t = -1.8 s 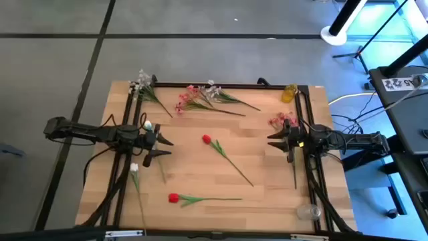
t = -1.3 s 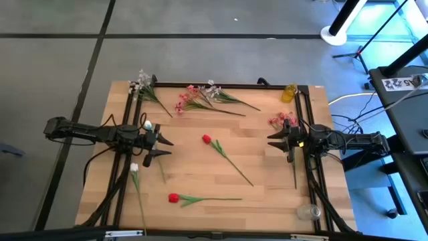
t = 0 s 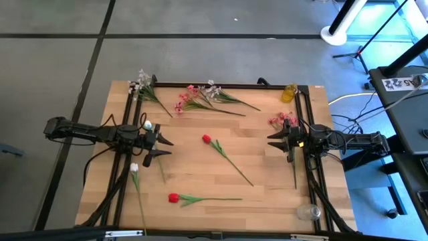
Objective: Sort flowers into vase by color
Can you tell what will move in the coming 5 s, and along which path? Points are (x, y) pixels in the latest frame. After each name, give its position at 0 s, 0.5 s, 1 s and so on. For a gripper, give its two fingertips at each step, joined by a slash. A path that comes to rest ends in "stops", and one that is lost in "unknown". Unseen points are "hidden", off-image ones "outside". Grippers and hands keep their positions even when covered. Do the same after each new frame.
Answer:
white tulip: (155, 149) (155, 149) (155, 149) (155, 149) (155, 149) (155, 149) (155, 149) (156, 148) (157, 147) (166, 139) (190, 118)
robot's left gripper: (173, 146)/(171, 154) (173, 146)/(171, 154) (173, 146)/(171, 154) (171, 137)/(167, 144) (159, 127)/(152, 131) (175, 137)/(177, 140) (158, 139)/(163, 140) (149, 134)/(156, 133) (150, 135)/(156, 133) (160, 134)/(160, 133) (196, 107)/(196, 107)
robot's right gripper: (268, 143)/(267, 138) (268, 143)/(267, 138) (268, 143)/(267, 138) (268, 143)/(267, 138) (268, 143)/(267, 138) (268, 144)/(267, 138) (268, 144)/(267, 138) (268, 144)/(267, 138) (268, 144)/(267, 138) (268, 144)/(267, 139) (270, 134)/(270, 129)

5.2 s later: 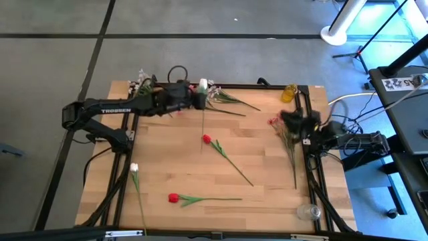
white tulip: (203, 107) (213, 99) (216, 110) (215, 122) (214, 119) (214, 116) (213, 116) (223, 121) (252, 130) (302, 160) (334, 188)
robot's left gripper: (207, 96)/(207, 96) (216, 84)/(216, 84) (217, 109)/(217, 109) (218, 121)/(218, 121) (218, 114)/(218, 115) (218, 112)/(218, 112) (218, 110)/(218, 112) (194, 116)/(193, 124) (180, 134)/(177, 143) (199, 141)/(196, 150) (215, 147)/(211, 155)
robot's right gripper: (282, 113)/(282, 110) (267, 110)/(268, 106) (231, 114)/(232, 108) (216, 125)/(216, 114) (216, 123)/(217, 114) (214, 121)/(214, 109) (210, 116)/(210, 115) (213, 118)/(213, 118) (246, 133)/(246, 133) (309, 165)/(309, 164) (334, 197)/(334, 197)

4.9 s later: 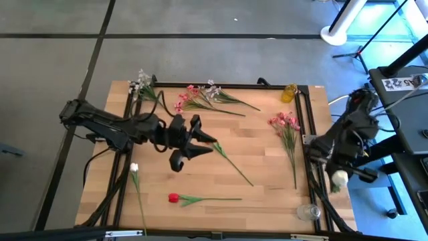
white tulip: (334, 185) (334, 196) (332, 198) (328, 197) (325, 196) (328, 193) stops
robot's left gripper: (216, 143)/(212, 151) (210, 161)/(205, 171) (214, 154)/(209, 164) (225, 144)/(222, 152) (225, 145)/(223, 153) (227, 136)/(227, 143) (237, 118)/(240, 120) (230, 95)/(234, 94) (225, 95)/(229, 91) (216, 87)/(221, 87) (214, 95)/(216, 100)
robot's right gripper: (332, 193)/(332, 193) (332, 202)/(332, 202) (326, 203)/(326, 203) (332, 205)/(323, 200) (339, 186)/(329, 178) (329, 174)/(321, 165) (316, 166)/(309, 156) (312, 153)/(307, 143) (309, 147)/(304, 130) (307, 139)/(303, 120) (305, 133)/(304, 115)

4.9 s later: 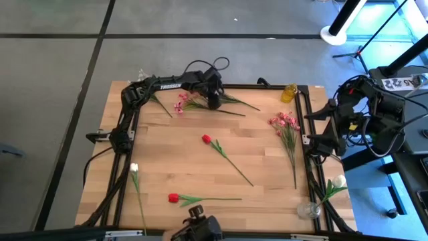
white flower bunch: (225, 96) (225, 96) (223, 107) (221, 117) (219, 125) (219, 125) (219, 125) (218, 125) (214, 125) (211, 125) (207, 123)
pink flower bunch: (202, 104) (202, 104) (200, 107) (199, 110) (197, 112) (197, 112) (197, 113) (196, 113) (194, 113) (191, 113) (188, 113)
robot's left gripper: (214, 94)/(216, 99) (213, 98)/(214, 103) (212, 97)/(212, 98) (216, 109)/(216, 109) (225, 131)/(225, 131) (203, 112)/(205, 115) (182, 116)/(185, 119) (180, 123)/(181, 125) (186, 139)/(186, 141) stops
robot's right gripper: (305, 137)/(303, 118) (301, 121)/(304, 106) (283, 122)/(292, 108) (260, 123)/(270, 108) (247, 135)/(254, 120) (229, 123)/(240, 114) (216, 121)/(225, 116) (216, 127)/(222, 124) (214, 125)/(217, 124) (213, 124)/(214, 124) (206, 128)/(212, 125)

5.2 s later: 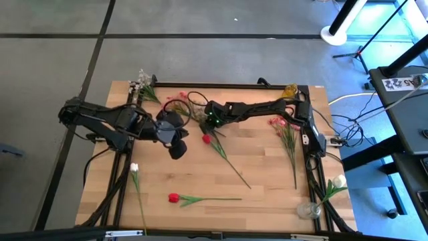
white flower bunch: (205, 122) (198, 109) (209, 109) (272, 173) (310, 214) (310, 220) (314, 223) (312, 223) stops
robot's left gripper: (187, 133)/(188, 135) (180, 138)/(181, 140) (166, 148)/(165, 151) (198, 165)/(196, 167) (212, 171)/(211, 173) (218, 161)/(217, 163) (222, 153)/(221, 156) (220, 159)/(220, 161) (218, 164)/(217, 167) (219, 161)/(219, 163) (220, 160)/(219, 162)
robot's right gripper: (207, 125)/(210, 123) (200, 108)/(200, 108) (217, 118)/(217, 118) (291, 184)/(291, 184) (311, 216)/(311, 216) (313, 219)/(313, 219) (315, 222)/(315, 222) (315, 222)/(314, 222) (314, 224)/(314, 223) (312, 223)/(312, 223) (319, 222)/(312, 219)

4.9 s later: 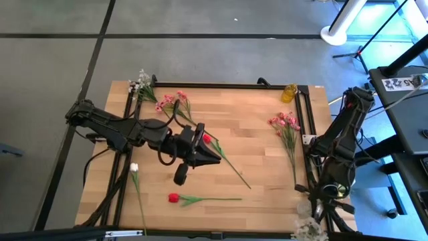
white flower bunch: (312, 226) (310, 225) (309, 225) (310, 227) (313, 226) (317, 220) (317, 215) (320, 216) stops
robot's left gripper: (220, 160)/(219, 162) (219, 163)/(218, 165) (219, 163)/(218, 165) (219, 163)/(218, 165) (219, 163)/(218, 165) (217, 167)/(216, 170) (218, 167)/(217, 169) (218, 165)/(217, 167) (227, 136)/(227, 138) (208, 157)/(209, 159) (166, 132)/(168, 133)
robot's right gripper: (318, 224)/(313, 222) (316, 213)/(309, 208) (318, 220)/(311, 216) (321, 227)/(307, 219) (315, 226)/(312, 225) (321, 212)/(320, 212) (331, 211)/(321, 204) (329, 196)/(321, 187) (314, 184)/(309, 175) (286, 170)/(284, 160) (246, 150)/(247, 141)

